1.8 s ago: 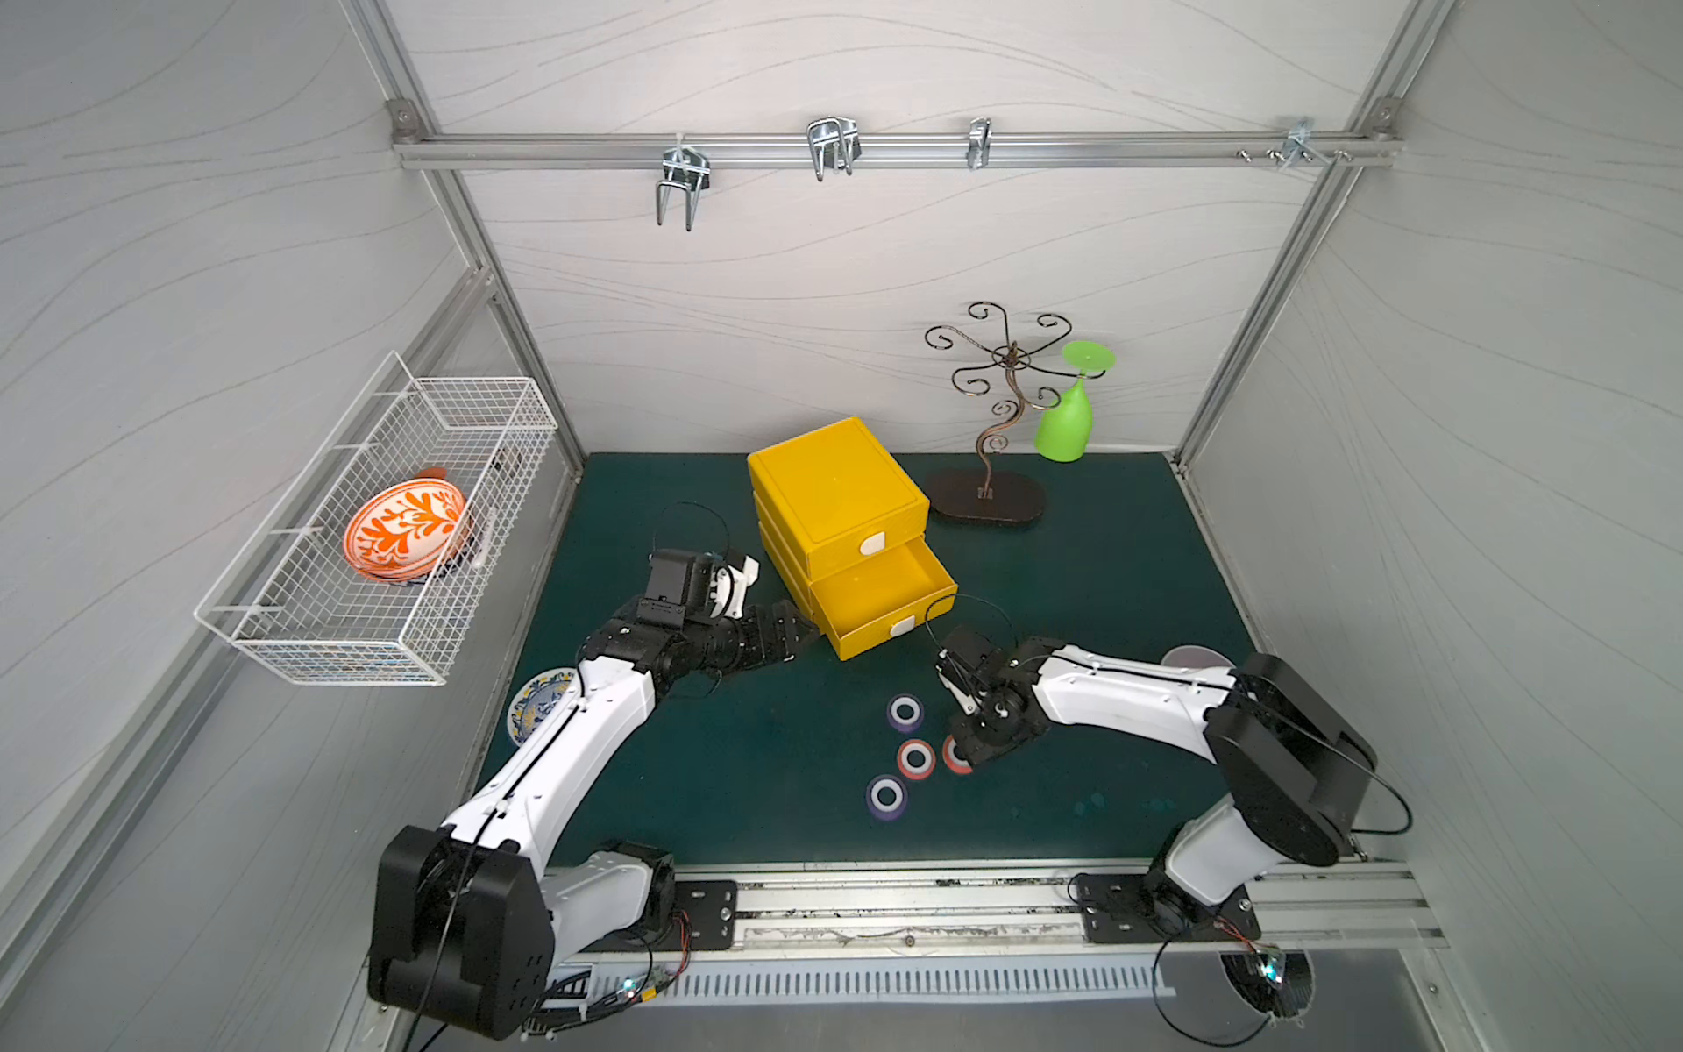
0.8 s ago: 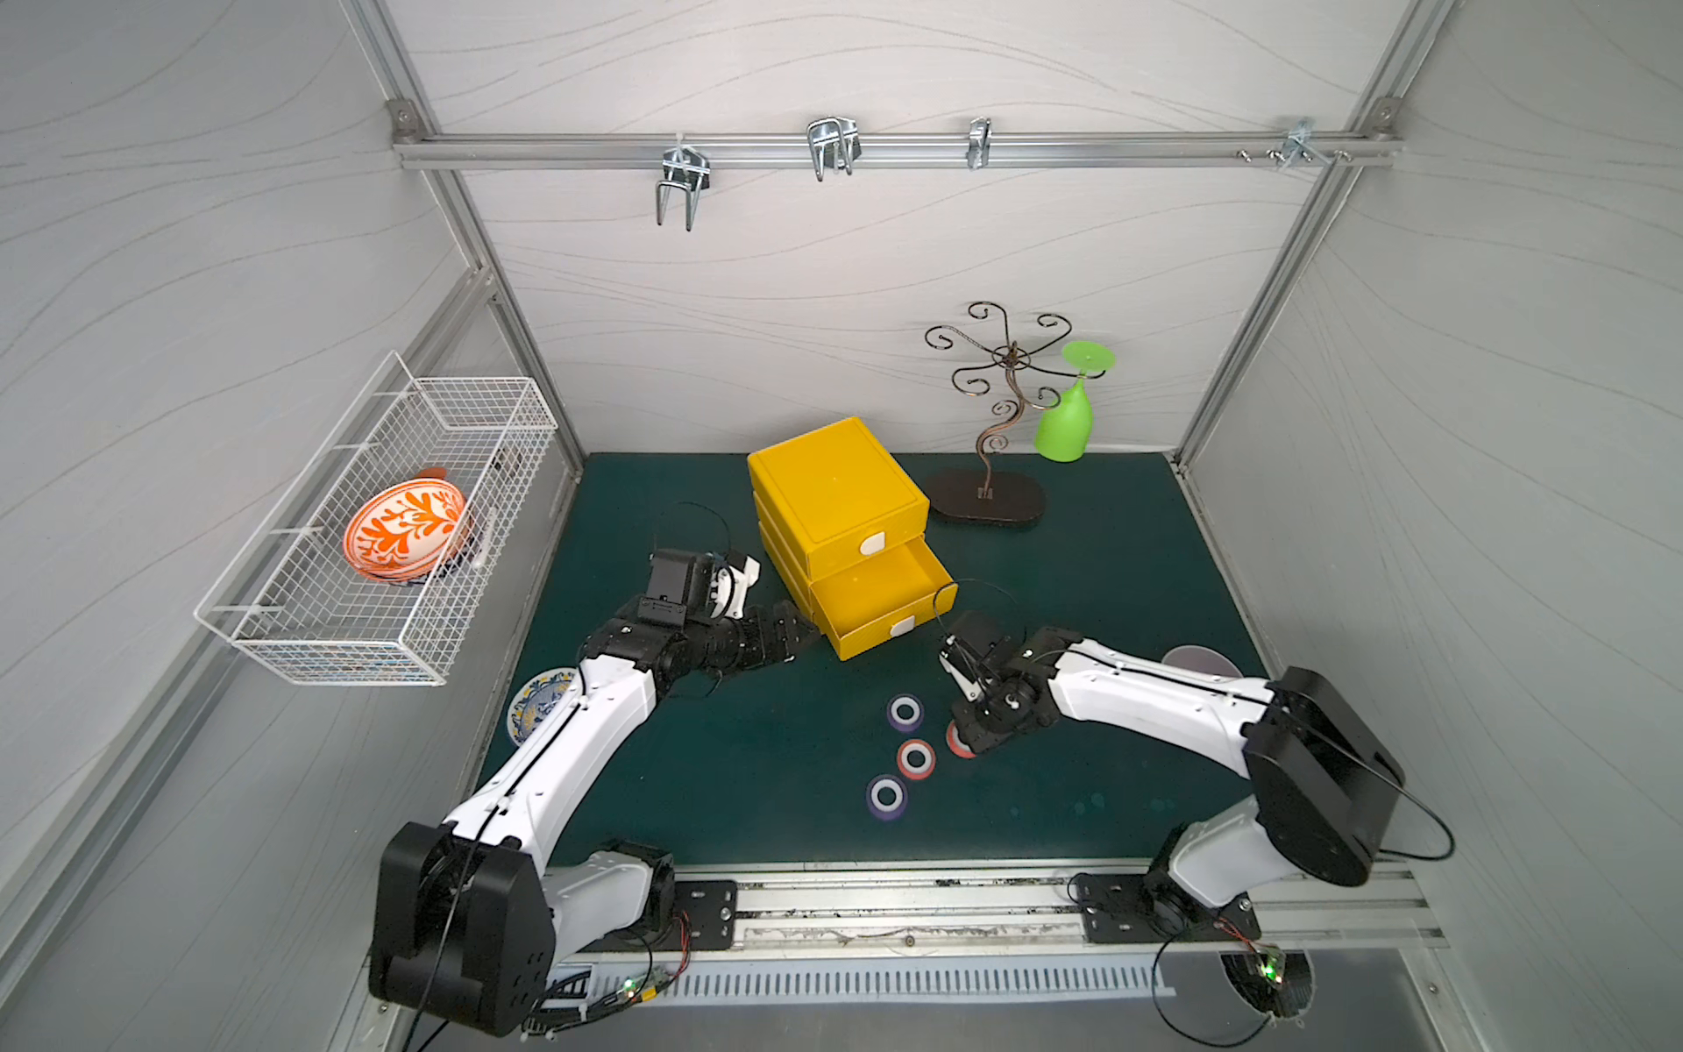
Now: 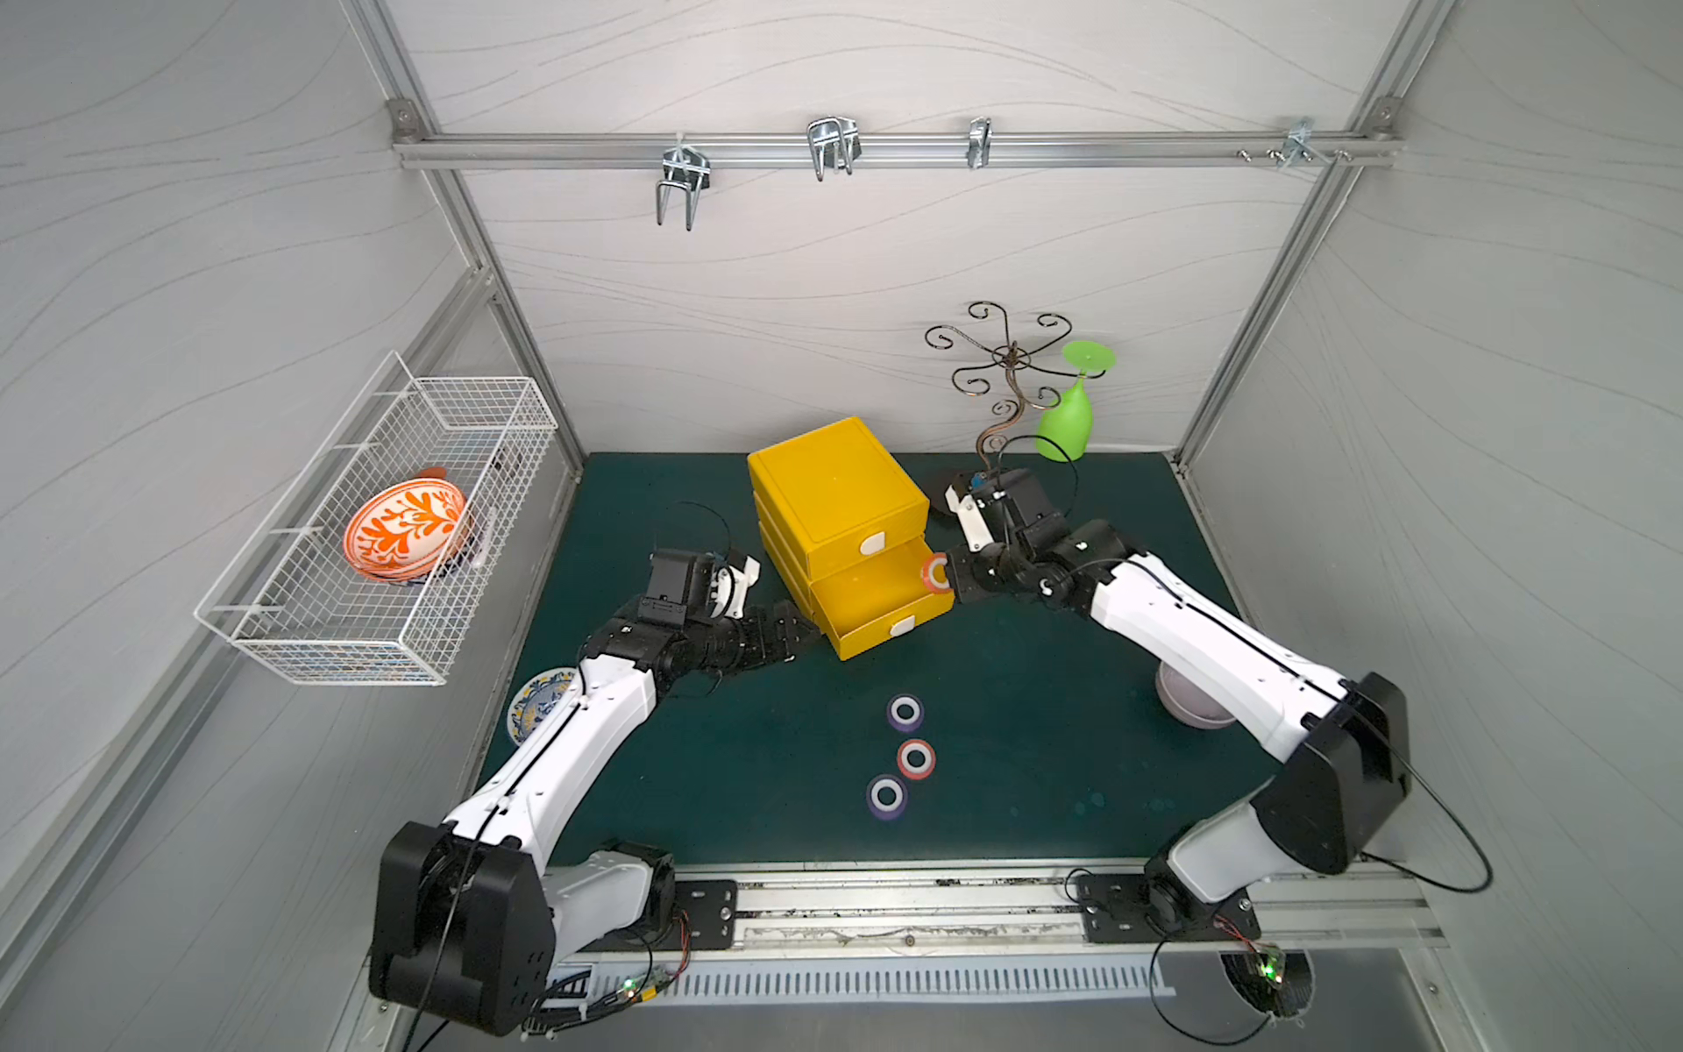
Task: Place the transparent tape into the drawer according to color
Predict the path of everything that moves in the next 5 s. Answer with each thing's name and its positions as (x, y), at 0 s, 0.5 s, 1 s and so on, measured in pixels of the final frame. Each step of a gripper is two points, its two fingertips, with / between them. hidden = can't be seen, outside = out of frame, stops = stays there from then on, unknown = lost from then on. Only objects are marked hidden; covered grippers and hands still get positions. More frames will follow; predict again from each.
red tape roll: (941, 571) (907, 560) (900, 595) stops
right gripper: (957, 589)/(944, 558) (923, 579)/(913, 547) (916, 591)/(900, 559) (919, 633)/(899, 606) (937, 694)/(920, 666) (941, 734)/(926, 705) (934, 771)/(915, 742) (928, 776)/(907, 747) stops

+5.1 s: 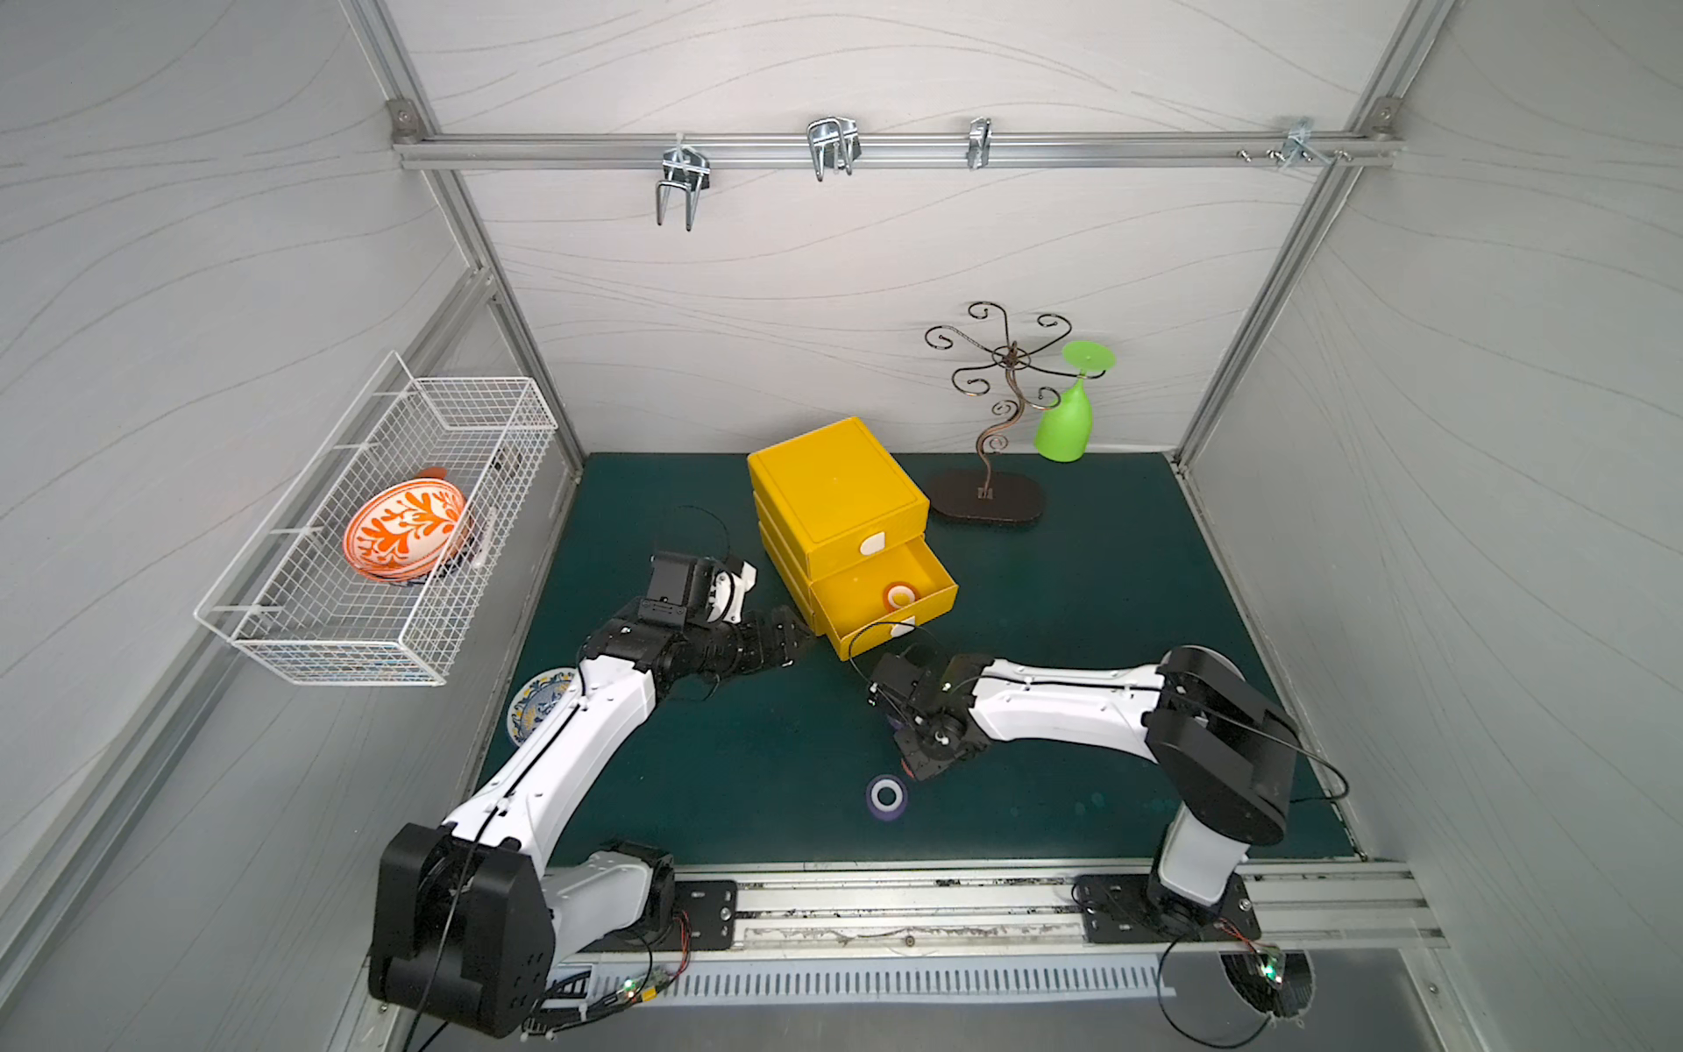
red tape roll: (918, 763) (918, 763) (923, 744) (926, 699) (911, 621) (895, 579) (885, 586) stops
left gripper: (815, 642)/(813, 621) (815, 642)/(813, 621) (815, 642)/(813, 621) (815, 642)/(813, 621) (815, 643)/(813, 622) (815, 644)/(813, 623) (814, 640)/(811, 619) (813, 597)/(810, 578) (806, 547)/(802, 528) (805, 528)/(799, 512) (807, 524)/(801, 508)
right gripper: (920, 778)/(905, 755) (920, 778)/(905, 755) (932, 760)/(916, 732) (939, 717)/(924, 685) (926, 641)/(913, 606) (908, 598)/(896, 565) (901, 595)/(885, 563) (899, 609)/(881, 579) (914, 624)/(895, 598) (922, 648)/(903, 622) (925, 664)/(907, 638)

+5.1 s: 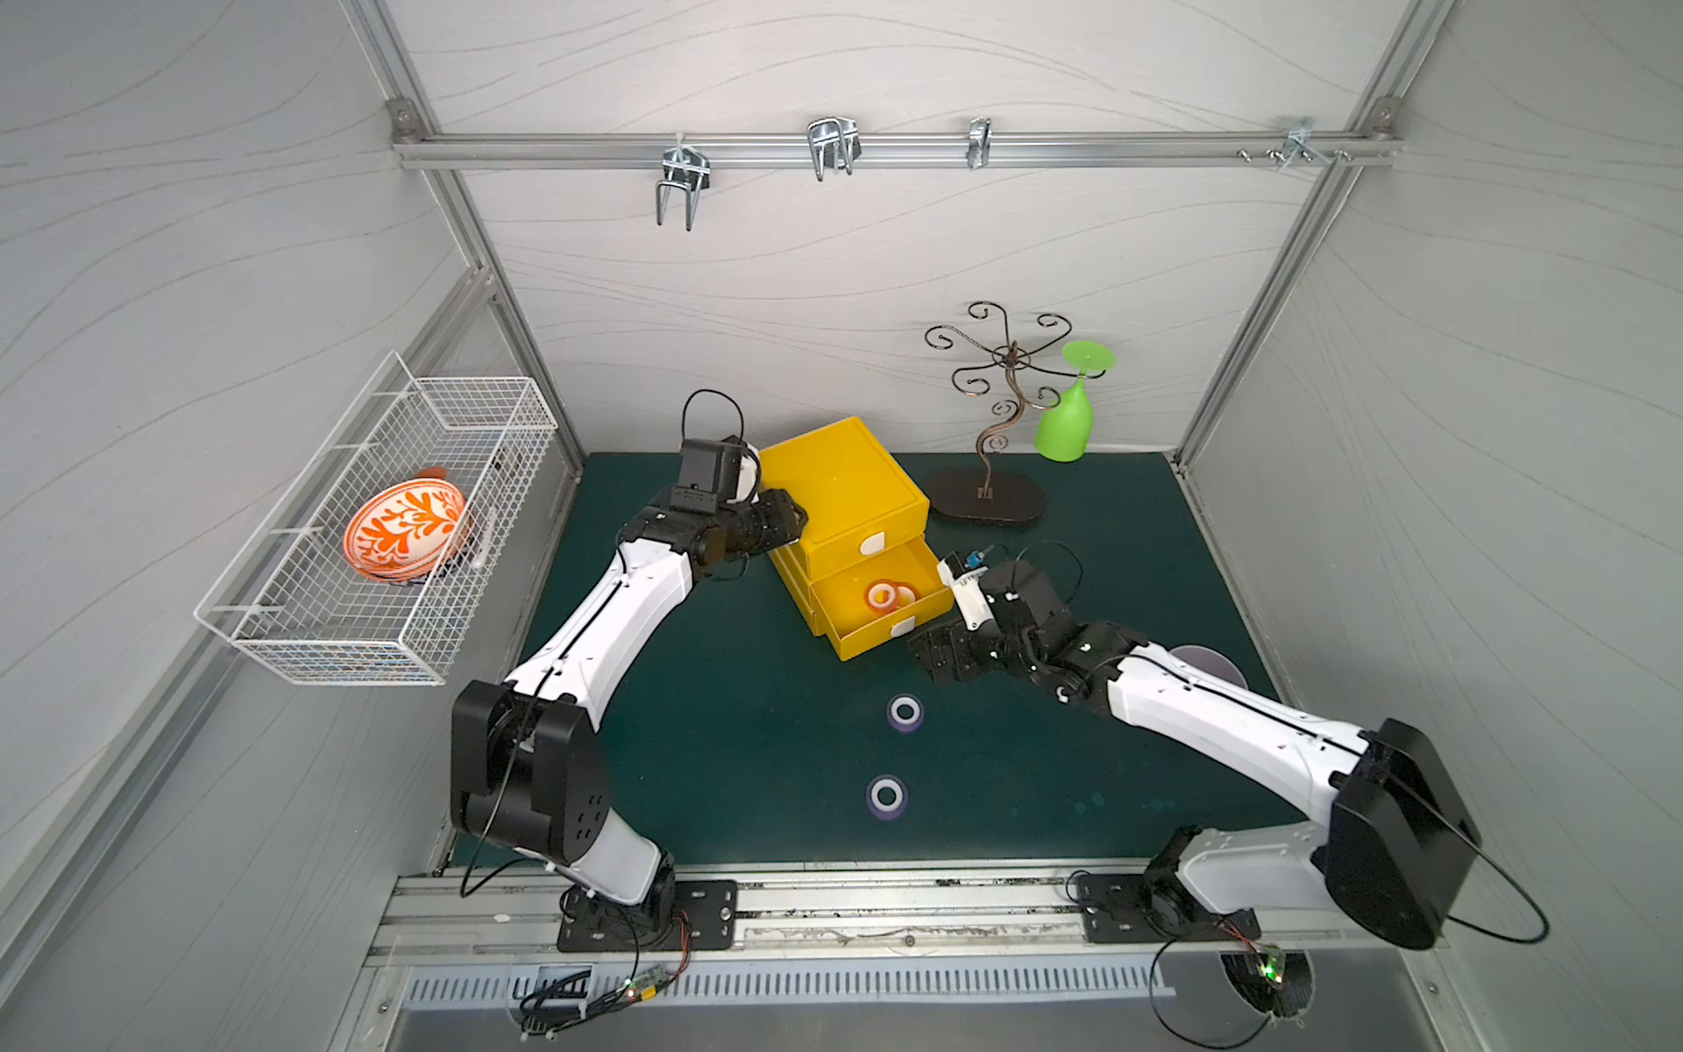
yellow drawer with white handle: (876, 592) (876, 592) (873, 586) (857, 565) (844, 544) stops
right gripper: (926, 668)/(907, 642) (914, 663)/(896, 637) (902, 655)/(884, 631) (886, 629)/(870, 608) (870, 605)/(857, 584) (868, 600)/(855, 579) (884, 636)/(870, 615) (881, 647)/(868, 623) (868, 629)/(857, 608) stops

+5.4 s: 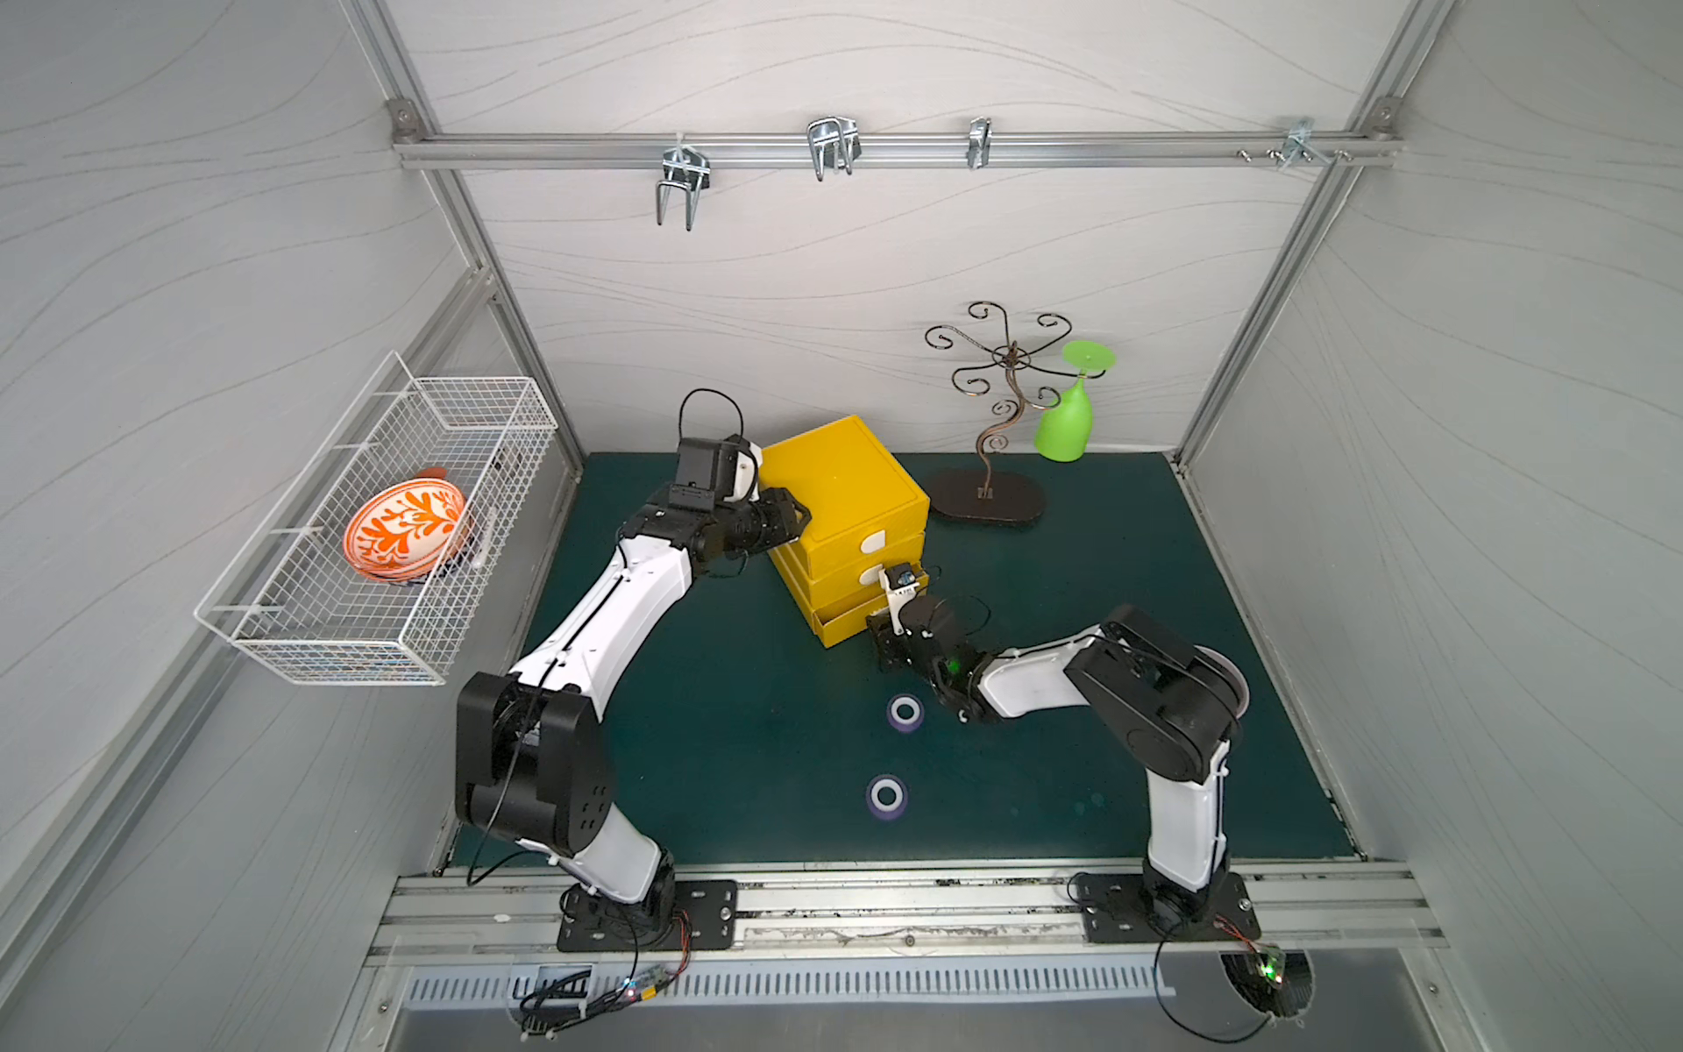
yellow drawer with white handle: (852, 584) (870, 618) stops
left gripper: (810, 521)/(805, 505) (810, 521)/(805, 505) (814, 523)/(809, 507) (822, 538)/(816, 522) (821, 575)/(816, 560) (815, 591)/(809, 575) (809, 600)/(801, 585) (803, 602)/(795, 584) stops
right gripper: (873, 626)/(868, 615) (894, 663)/(889, 652) (901, 685)/(893, 668) (917, 710)/(907, 685) (922, 724)/(912, 697) (921, 727)/(910, 699) (918, 728)/(908, 697) (909, 733)/(895, 701) (909, 734)/(896, 702) (920, 738)/(907, 706) (927, 741)/(914, 707)

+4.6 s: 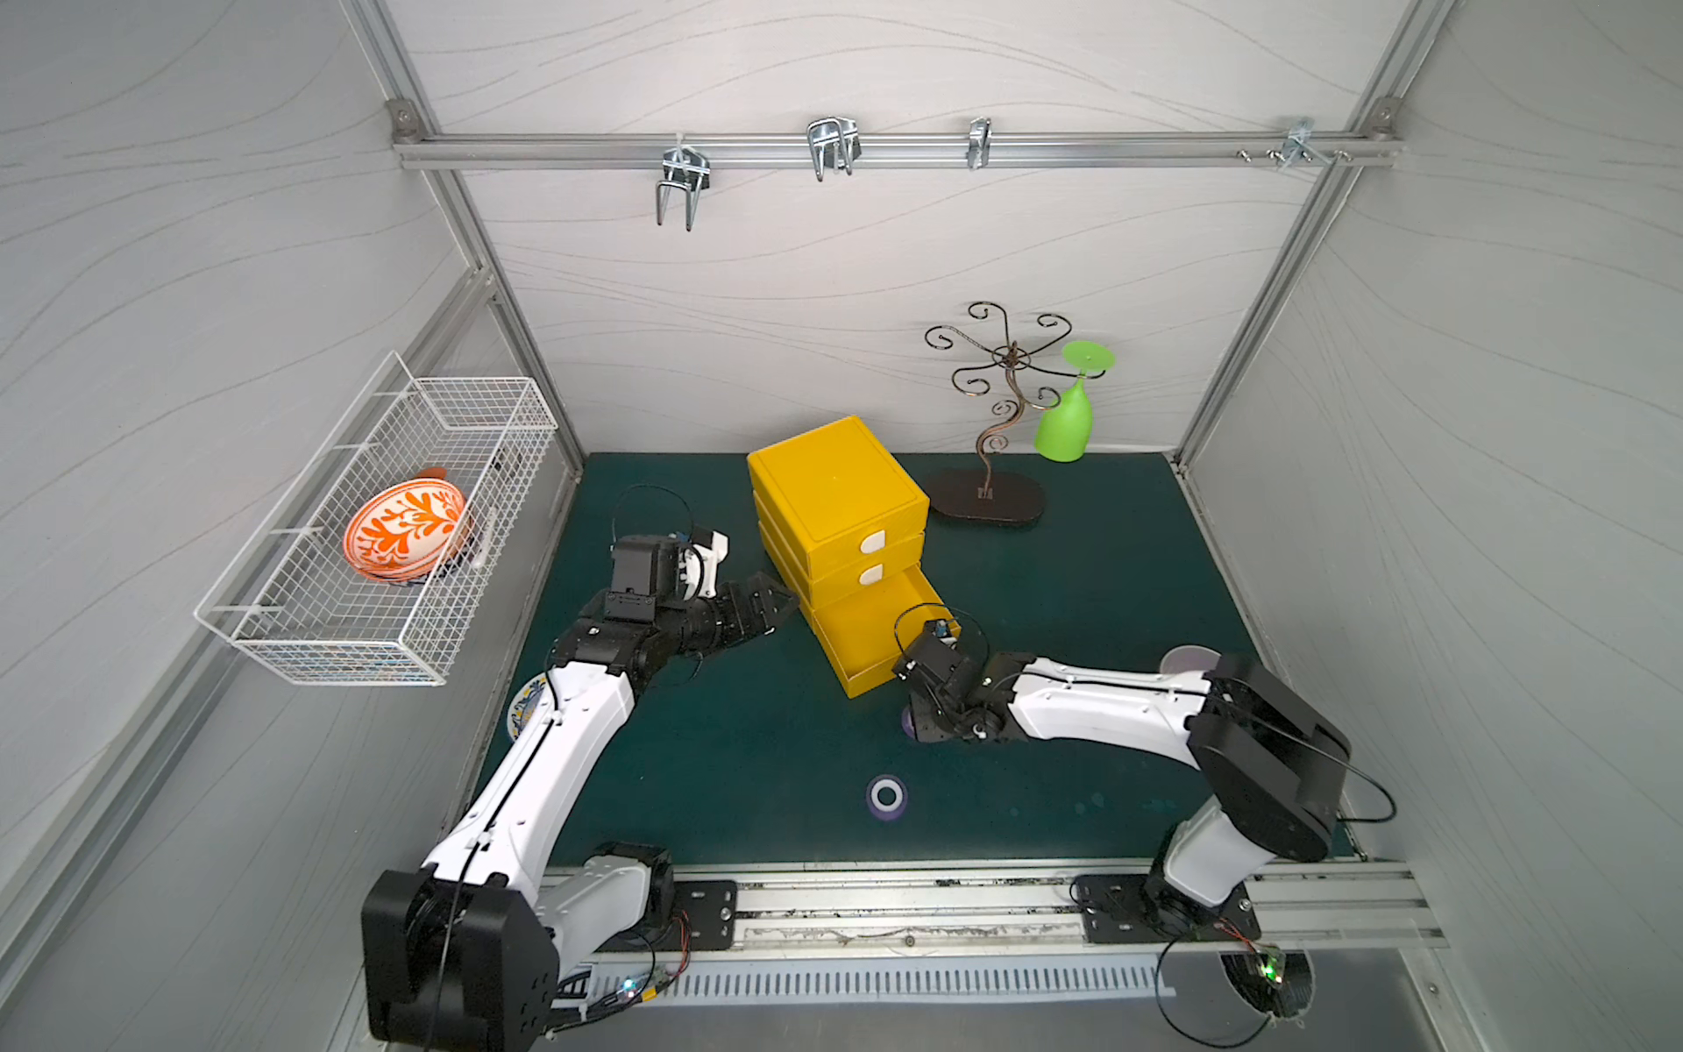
left gripper: (797, 610)/(789, 589) (794, 613)/(786, 592) (794, 618)/(786, 597) (796, 639)/(789, 617) (798, 661)/(794, 640) (803, 681)/(800, 662) stops
right gripper: (923, 739)/(910, 707) (928, 742)/(915, 707) (928, 739)/(915, 707) (928, 738)/(912, 707) (930, 736)/(912, 707) (931, 735)/(914, 706) (921, 740)/(903, 711) (904, 755)/(883, 724) stops

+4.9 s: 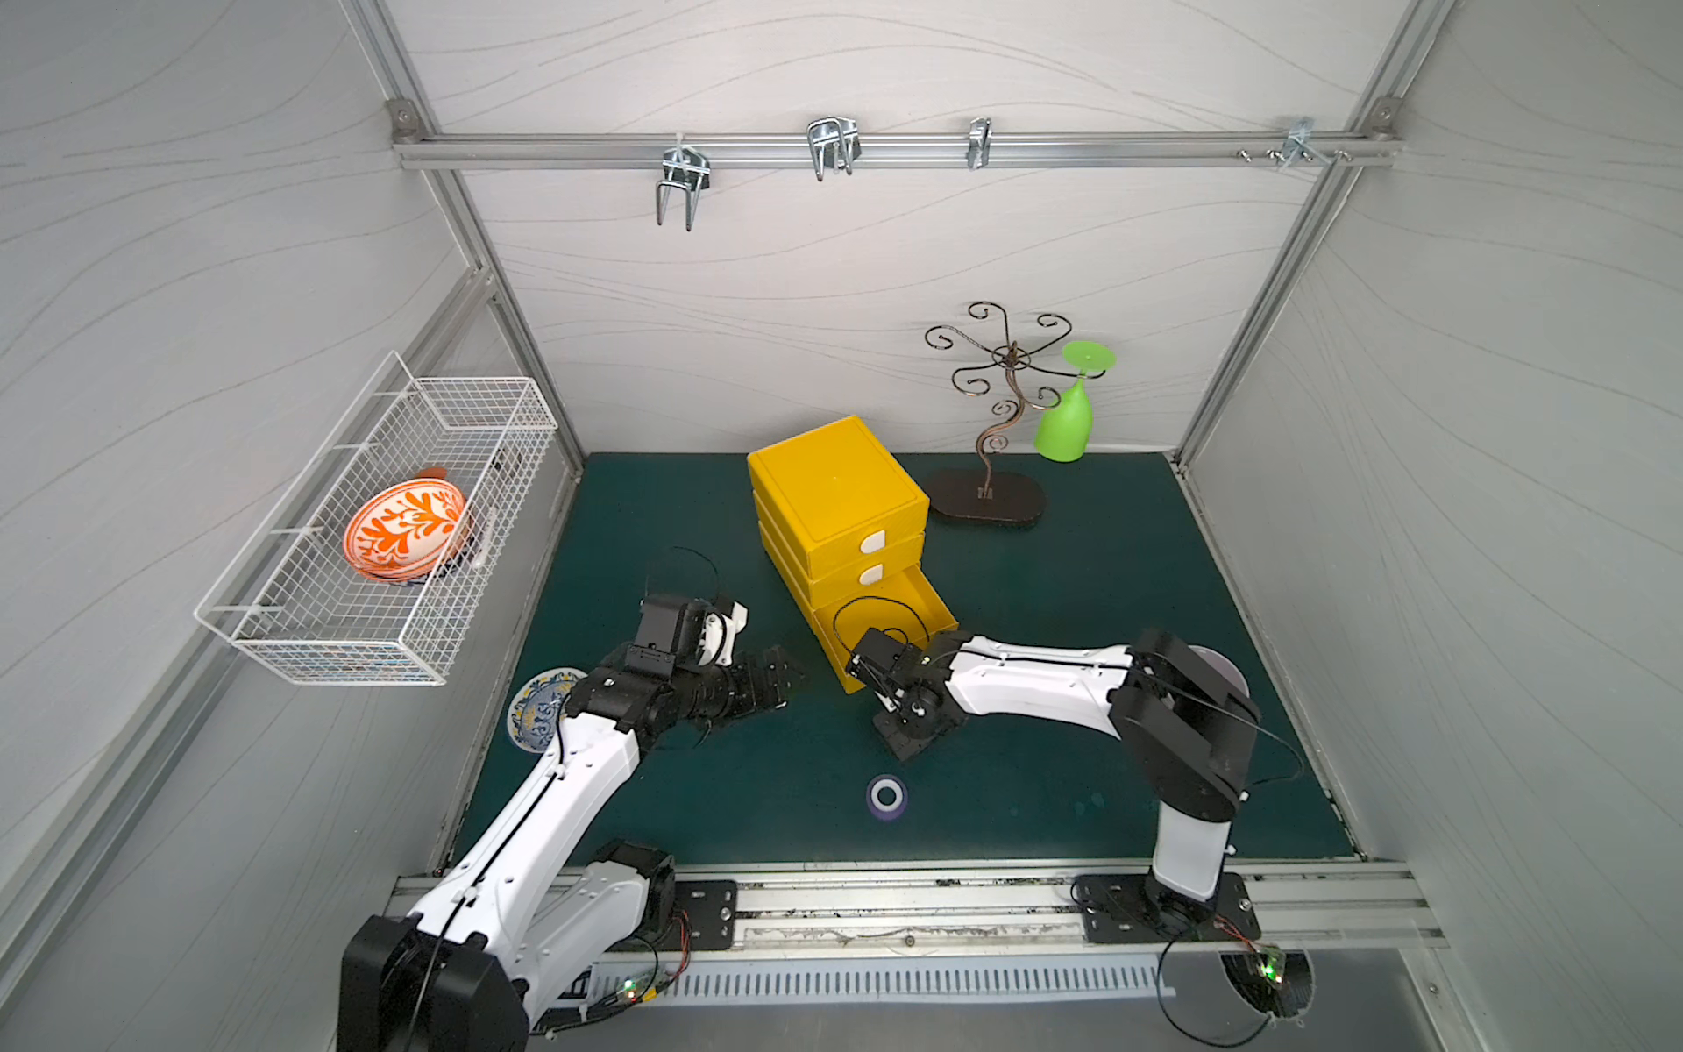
left gripper: (805, 686)/(802, 665) (805, 689)/(802, 668) (811, 695)/(808, 674) (823, 713)/(823, 689) (839, 745)/(842, 722) (855, 775)/(860, 749) (866, 801)/(881, 775) (872, 812)/(895, 788) stops
right gripper: (902, 755)/(878, 723) (910, 755)/(886, 721) (910, 705)/(886, 669) (899, 650)/(878, 613) (888, 650)/(867, 613) (891, 666)/(870, 629) (917, 684)/(898, 654) (945, 698)/(929, 669) (958, 700)/(944, 672) stops

